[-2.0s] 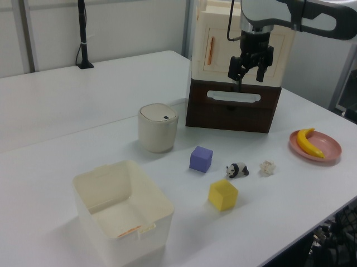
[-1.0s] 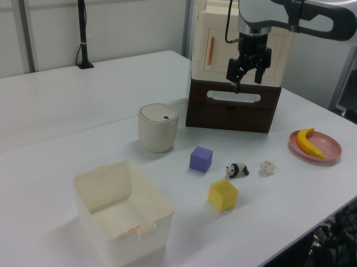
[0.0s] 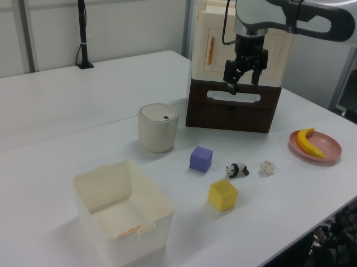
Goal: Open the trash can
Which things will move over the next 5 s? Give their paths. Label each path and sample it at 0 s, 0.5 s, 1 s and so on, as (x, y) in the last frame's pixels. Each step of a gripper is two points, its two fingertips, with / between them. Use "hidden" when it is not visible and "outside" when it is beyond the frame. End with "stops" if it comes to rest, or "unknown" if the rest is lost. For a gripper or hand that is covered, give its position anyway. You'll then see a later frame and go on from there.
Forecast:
gripper: (254, 85)/(234, 93) (252, 88)/(231, 96) (248, 88)/(228, 97) (245, 84)/(224, 93) (239, 89)/(228, 93) (229, 87)/(228, 87) (210, 79)/(209, 79) (193, 91)/(193, 91) (182, 95)/(181, 96) (176, 104)/(176, 104) (172, 106)/(172, 106)

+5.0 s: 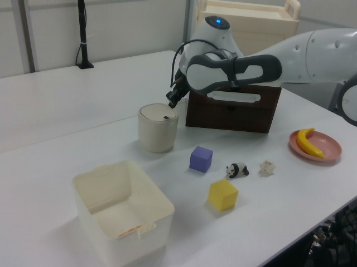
cream trash can: (158, 127) (158, 127) (158, 127) (158, 127) (158, 127) (157, 127) (156, 122) stops
gripper: (172, 106)/(172, 106) (171, 108)/(171, 108) (168, 113)/(168, 113) (168, 115)/(168, 116) (168, 116)/(168, 116) (163, 105)/(163, 105) (167, 93)/(167, 93) (208, 90)/(208, 90) (231, 79)/(228, 79) (245, 71)/(227, 75) (250, 66)/(227, 74)

